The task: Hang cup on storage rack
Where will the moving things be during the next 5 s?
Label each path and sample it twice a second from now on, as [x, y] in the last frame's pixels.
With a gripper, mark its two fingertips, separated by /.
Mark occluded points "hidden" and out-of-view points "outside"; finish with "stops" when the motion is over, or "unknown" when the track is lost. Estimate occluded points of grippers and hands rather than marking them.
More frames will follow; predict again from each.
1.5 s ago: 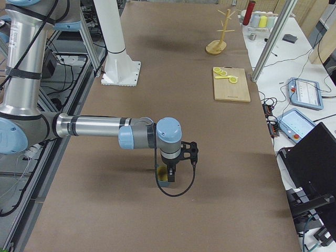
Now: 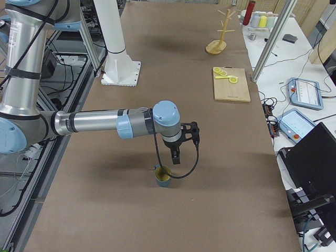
blue cup with yellow interior: [163, 176] [163, 176] [163, 176] [163, 176] [163, 176] [163, 176] [166, 172] [180, 155] [192, 137] [197, 106] [192, 86]
robot's right gripper: [176, 143]/[178, 161] [168, 150]/[169, 168] [162, 165]/[160, 183] [163, 170]/[161, 187] [166, 174]/[165, 187] [165, 180]/[164, 184] [165, 179]/[165, 180] [180, 166]/[180, 167] [193, 142]/[193, 143] [194, 109]/[194, 109] [188, 86]/[187, 86]

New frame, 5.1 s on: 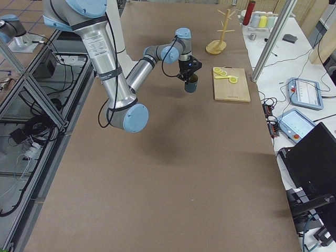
blue cup with yellow interior: [191, 83] [191, 77] [192, 70] [191, 67] stops
robot's left gripper: outside outside outside outside outside outside outside outside [196, 13]/[189, 14] [197, 33]/[190, 35] [198, 44]/[190, 47]
robot's right gripper: [187, 85]/[187, 85] [190, 77]/[190, 77] [188, 68]/[188, 68] [186, 64]/[186, 64] [186, 65]/[185, 65] [190, 65]/[185, 66] [198, 60]/[188, 65] [201, 68]/[191, 74] [204, 86]/[197, 94] [202, 112]/[199, 123] [198, 139]/[198, 154]

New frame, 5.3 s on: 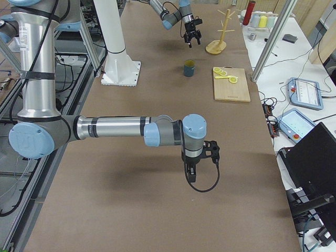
robot's left gripper: [200, 46]/[192, 49] [197, 52]/[189, 56] [195, 58]/[188, 61] [196, 61]/[189, 65] [197, 63]/[190, 67] [197, 64]/[191, 68] [197, 65]/[191, 68] [197, 66]/[192, 69] stops
robot's right gripper: [188, 164]/[189, 183] [179, 174]/[181, 194] [180, 173]/[181, 193] [181, 173]/[182, 193] [182, 171]/[183, 191] stops

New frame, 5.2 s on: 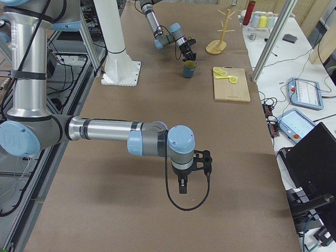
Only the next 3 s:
blue cup with yellow interior: [190, 69] [196, 63] [205, 55] [214, 46] [221, 39] [229, 32] [236, 25]
robot's left gripper: [195, 68]/[195, 68] [200, 63]/[200, 64] [202, 60]/[202, 60] [208, 55]/[208, 54] [220, 43]/[221, 43] [228, 36]/[228, 36] [232, 34]/[232, 34]

